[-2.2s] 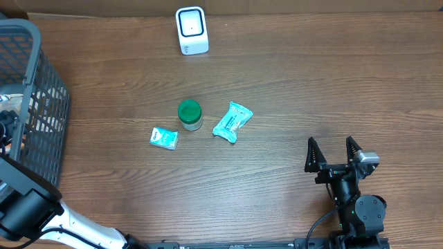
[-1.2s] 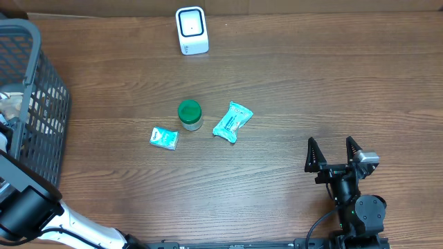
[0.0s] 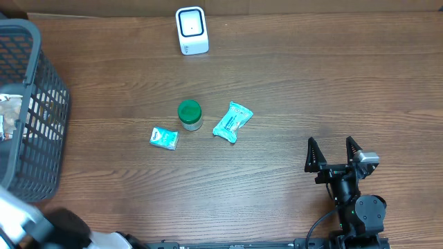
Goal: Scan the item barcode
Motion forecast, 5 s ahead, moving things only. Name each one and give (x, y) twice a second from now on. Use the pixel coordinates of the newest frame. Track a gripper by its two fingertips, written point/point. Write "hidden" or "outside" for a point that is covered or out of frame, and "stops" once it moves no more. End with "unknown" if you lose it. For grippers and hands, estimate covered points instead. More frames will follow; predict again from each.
orange tissue pack: hidden hidden (206, 129) (204, 146) (205, 155) (205, 164) (206, 171) stops
robot's left gripper: outside (110, 75)/(111, 74) (207, 135)/(208, 135) (195, 140)/(211, 141) (190, 126)/(208, 126) (90, 66)/(118, 54) outside outside/(10, 96) (8, 132)/(24, 104) (33, 139)/(48, 113) (36, 137)/(43, 127)

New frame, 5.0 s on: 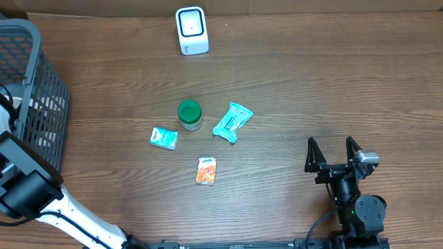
beige and brown food pouch: (25, 119) hidden hidden hidden (148, 71) (237, 109) (269, 140) (271, 147) stops
robot's left gripper: (36, 137)/(43, 127) (43, 138)/(43, 138) outside outside (150, 76)/(150, 76) (229, 112)/(229, 112) (261, 139)/(261, 139) (247, 143)/(264, 161) (238, 130)/(255, 137) (246, 126)/(248, 127) (256, 141)/(256, 141)
robot's right gripper: (311, 140)/(345, 138) (311, 140)/(345, 138) (311, 140)/(345, 138) (311, 140)/(345, 138) (311, 140)/(345, 138) (311, 140)/(345, 138) (311, 140)/(345, 138) (311, 140)/(345, 138) (311, 140)/(345, 138) (311, 140)/(345, 138) (302, 144)/(333, 139)

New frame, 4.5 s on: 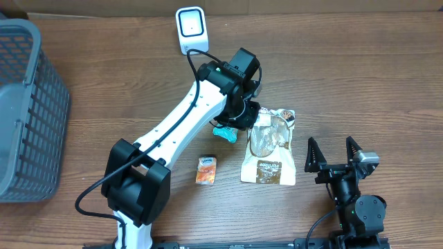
beige and brown food pouch: (270, 147) (270, 147) (271, 147) (272, 146) (274, 146) (277, 146) (277, 146) (270, 149) (273, 146) (277, 141) (263, 130)
robot's left gripper: (247, 127)/(247, 127) (256, 142)/(256, 142) (251, 144)/(251, 144) (253, 139)/(253, 139) (257, 141)/(257, 141) (257, 142)/(257, 141) (258, 142)/(258, 141) (258, 142)/(258, 141) (255, 141)/(256, 140) (226, 88)/(229, 88) (112, 74)/(119, 72)
robot's right gripper: (311, 140)/(345, 138) (301, 145)/(331, 139) (299, 129)/(330, 124) (292, 115)/(322, 120) (323, 123)/(337, 131) (306, 140)/(315, 148) (285, 137)/(293, 142) (276, 148)/(278, 148) (283, 142)/(284, 143) (286, 137)/(287, 138) (279, 128)/(280, 128)

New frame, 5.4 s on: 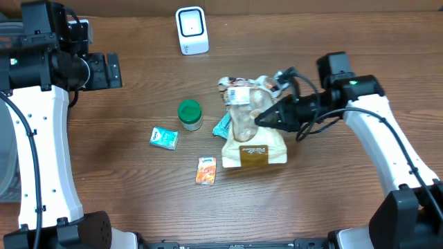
beige and brown food pouch: (253, 122) (246, 79) (240, 36) (227, 25) (212, 21) (213, 20) (217, 20) hidden (337, 61) (334, 91) (338, 117)
robot's right gripper: (256, 120)/(257, 119) (251, 102)/(252, 100) (243, 33)/(246, 31) (226, 7)/(228, 5) (211, 23)/(212, 21) (213, 23)/(214, 21) (219, 24)/(220, 22) (283, 5)/(286, 3) (346, 52)/(348, 53) (344, 89)/(345, 90) (344, 107)/(352, 118)

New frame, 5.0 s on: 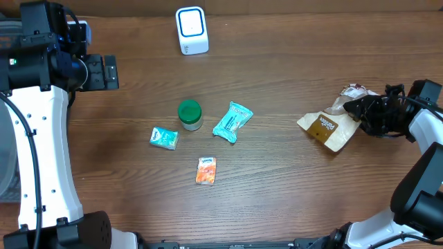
teal wet wipes packet: (233, 122) (233, 122) (233, 122) (233, 122) (232, 123) (233, 126) (238, 127) (245, 123) (254, 116) (257, 114) (254, 112)
robot's right gripper: (344, 107)/(352, 118) (350, 102)/(372, 124) (322, 93)/(347, 110) (259, 97)/(275, 101) (231, 115)/(231, 115) (224, 127)/(229, 129) (228, 121)/(242, 123) (215, 136)/(222, 135) (253, 130)/(261, 131) (269, 104)/(281, 108) (262, 116)/(270, 120)

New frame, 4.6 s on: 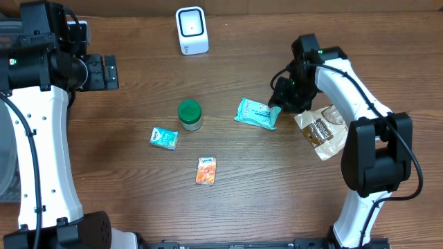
teal wet wipes packet: (258, 113) (253, 111) (254, 110) (260, 111) (273, 109) (273, 111) (273, 112) hidden hidden (255, 117) (204, 129)
robot's right gripper: (269, 107)/(281, 111) (261, 115)/(268, 119) (263, 117)/(263, 117) (273, 106)/(273, 106) (266, 106)/(267, 106) (243, 101)/(260, 95) (247, 119)/(260, 106) (247, 119)/(260, 108) (261, 112)/(265, 109) (252, 120)/(252, 120) (214, 104)/(214, 104)

